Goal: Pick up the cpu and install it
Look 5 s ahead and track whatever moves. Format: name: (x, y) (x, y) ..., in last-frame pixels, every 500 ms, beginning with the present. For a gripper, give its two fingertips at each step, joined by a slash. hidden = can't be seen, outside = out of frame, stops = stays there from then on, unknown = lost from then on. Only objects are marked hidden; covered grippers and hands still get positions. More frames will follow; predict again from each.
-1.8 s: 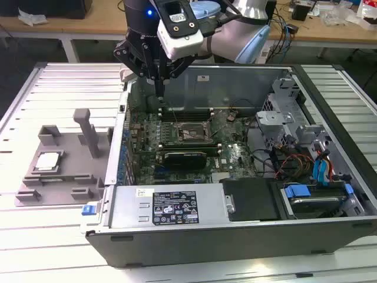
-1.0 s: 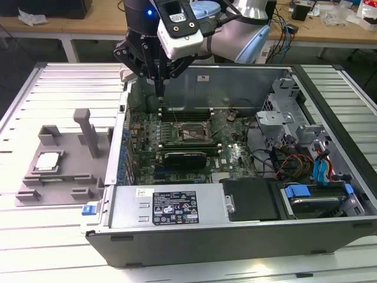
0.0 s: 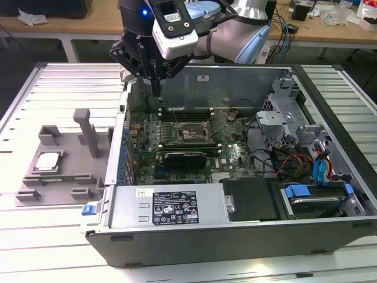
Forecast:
gripper: (158, 97)/(158, 97) (157, 97)/(156, 97) (155, 97)/(155, 97) (154, 97)/(153, 97) (151, 97)/(151, 97) (149, 97)/(149, 97) (145, 97)/(145, 97) (143, 97)/(143, 97) (139, 97)/(139, 97) (135, 97)/(134, 97) (130, 97)/(130, 97)

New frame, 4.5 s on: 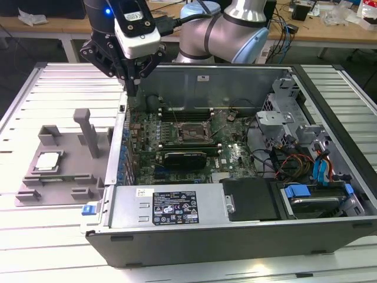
gripper: (135, 97)/(134, 97) (130, 97)/(130, 97) (127, 97)/(126, 97) (123, 97)/(123, 97) (118, 97)/(117, 97) (115, 97)/(114, 97) (111, 98)/(111, 98) (106, 98)/(106, 98) (102, 98)/(102, 98) (98, 98)/(98, 98) (94, 98)/(94, 98)

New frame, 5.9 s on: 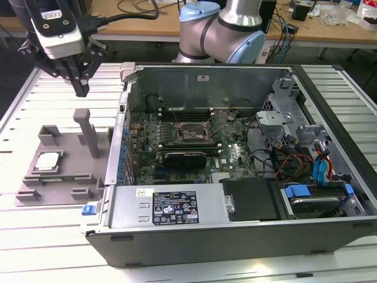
gripper: (88, 98)/(87, 98) (84, 98)/(84, 98) (81, 99)/(81, 99) (77, 100)/(77, 100) (74, 101)/(74, 101) (72, 102)/(72, 102) (69, 105)/(69, 105) (62, 108)/(62, 108) (56, 112)/(56, 112) (53, 116)/(53, 116) (52, 121)/(52, 121)

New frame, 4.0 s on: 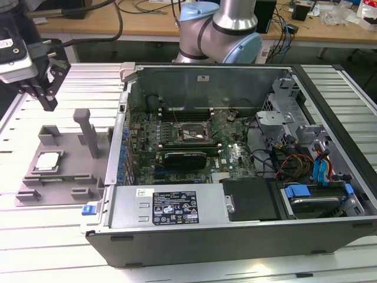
gripper: (56, 112)/(56, 112) (53, 116)/(53, 116) (52, 121)/(52, 121) (51, 125)/(51, 125) (51, 125)/(51, 125) (51, 125)/(51, 125) (50, 126)/(50, 126) (49, 129)/(49, 129) stops

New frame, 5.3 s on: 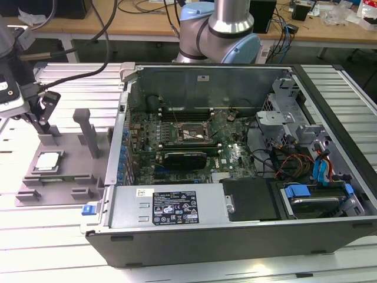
gripper: (49, 133)/(49, 133) (49, 136)/(49, 136) (48, 141)/(48, 141) (48, 147)/(48, 147) (48, 150)/(47, 150) (48, 154)/(47, 154) (49, 157)/(48, 157) (50, 160)/(50, 160) (50, 160)/(50, 160) (55, 160)/(46, 160) (61, 159)/(39, 160)

